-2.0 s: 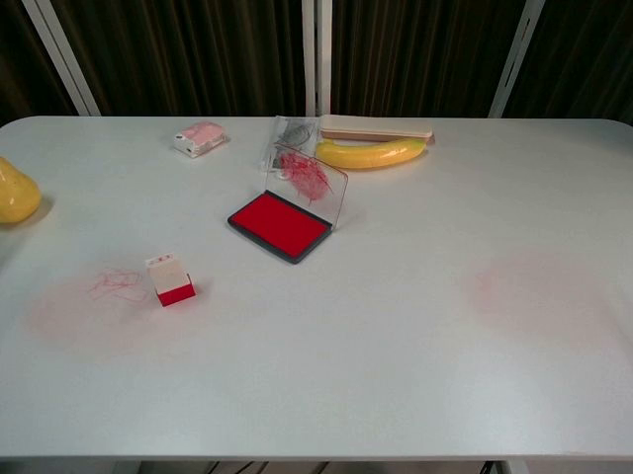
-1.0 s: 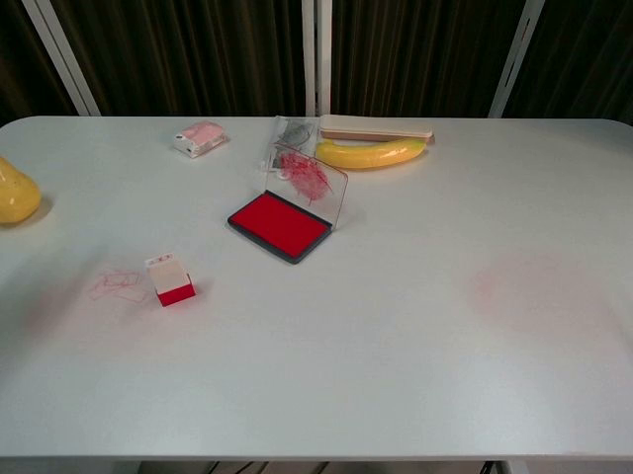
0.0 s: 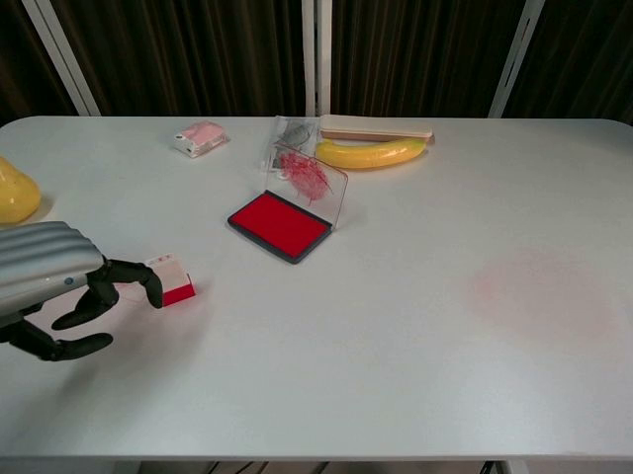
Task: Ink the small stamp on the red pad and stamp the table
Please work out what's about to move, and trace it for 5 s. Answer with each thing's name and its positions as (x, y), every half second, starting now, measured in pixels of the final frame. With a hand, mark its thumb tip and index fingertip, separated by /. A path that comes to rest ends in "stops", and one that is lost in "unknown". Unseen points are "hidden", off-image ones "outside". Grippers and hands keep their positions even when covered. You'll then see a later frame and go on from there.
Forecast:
five-fingered robot hand: (111, 339)/(53, 326) (108, 341)/(49, 329) (110, 337)/(49, 325) (112, 334)/(52, 322) (106, 329)/(46, 317) (102, 317)/(42, 307) (86, 285)/(24, 276) (121, 283)/(63, 247) (145, 280)/(85, 237) (158, 277)/(98, 240) (162, 276)/(104, 245)

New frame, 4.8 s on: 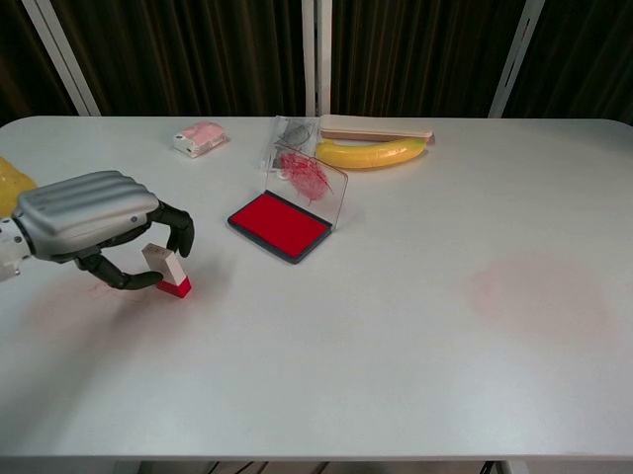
small white and red stamp: (167, 271) (165, 270) (188, 235) (228, 206) (271, 197) (275, 203) (222, 174) (119, 225) (90, 254) stops
five-fingered robot hand: (161, 276)/(103, 245) (162, 276)/(105, 244) (187, 240)/(126, 208) (229, 209)/(169, 179) (273, 201)/(218, 174) (279, 209)/(225, 184) (226, 181)/(163, 151) (122, 233)/(49, 205) (94, 262)/(19, 235) (90, 266)/(17, 242) (88, 260)/(15, 242)

